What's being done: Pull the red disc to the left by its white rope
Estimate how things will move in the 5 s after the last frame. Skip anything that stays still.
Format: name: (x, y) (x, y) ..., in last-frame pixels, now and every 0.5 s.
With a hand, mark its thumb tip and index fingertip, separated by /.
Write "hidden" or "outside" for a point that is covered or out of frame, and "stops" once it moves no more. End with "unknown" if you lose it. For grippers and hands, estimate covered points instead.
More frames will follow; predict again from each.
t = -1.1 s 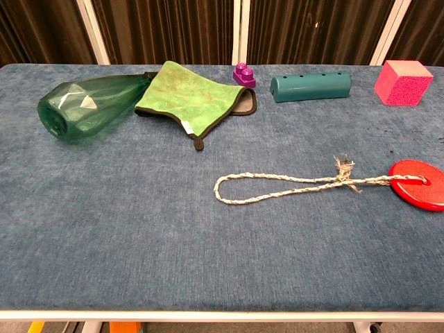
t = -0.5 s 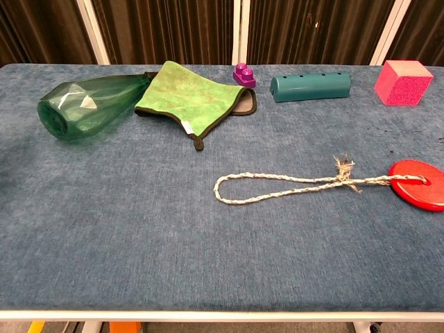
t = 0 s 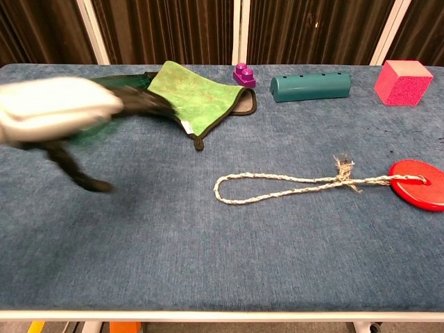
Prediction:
red disc: (422, 185) (422, 185) (420, 185) (396, 184) (333, 184) (295, 181) (136, 175) (27, 174) (17, 173) stops
white rope: (316, 185) (316, 185) (313, 185) (288, 187) (229, 189) (188, 165) (57, 150) (9, 160) (7, 154) (12, 134) (21, 136)
white and black robot hand: (112, 188)/(176, 115) (178, 225)/(247, 174) (176, 227)/(238, 188) (149, 225)/(218, 180) (138, 206)/(190, 170) (126, 163)/(126, 156) outside outside outside outside outside

